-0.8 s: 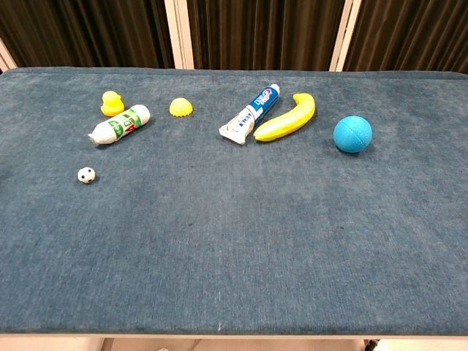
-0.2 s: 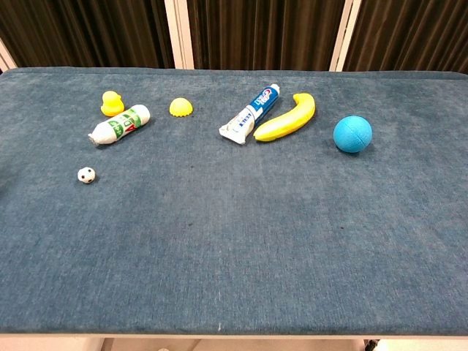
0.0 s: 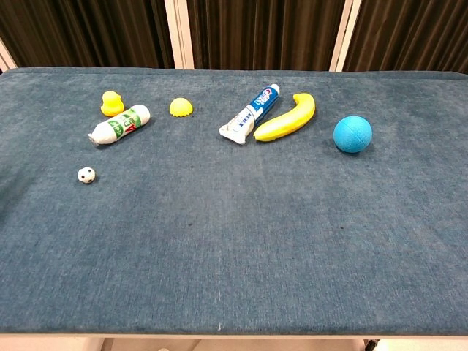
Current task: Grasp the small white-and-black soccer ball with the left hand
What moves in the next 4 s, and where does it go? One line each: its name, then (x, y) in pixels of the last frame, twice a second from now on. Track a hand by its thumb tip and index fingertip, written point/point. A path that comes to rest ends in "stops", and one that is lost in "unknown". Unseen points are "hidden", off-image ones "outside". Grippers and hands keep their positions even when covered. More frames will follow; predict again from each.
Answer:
left robot hand: outside (0, 145)/(21, 100) (27, 161)/(52, 121) (57, 177)/(77, 144) (70, 182)/(87, 156) (80, 183)/(92, 163) (86, 183)/(93, 168) (84, 183)/(89, 170) (82, 184)/(87, 170)

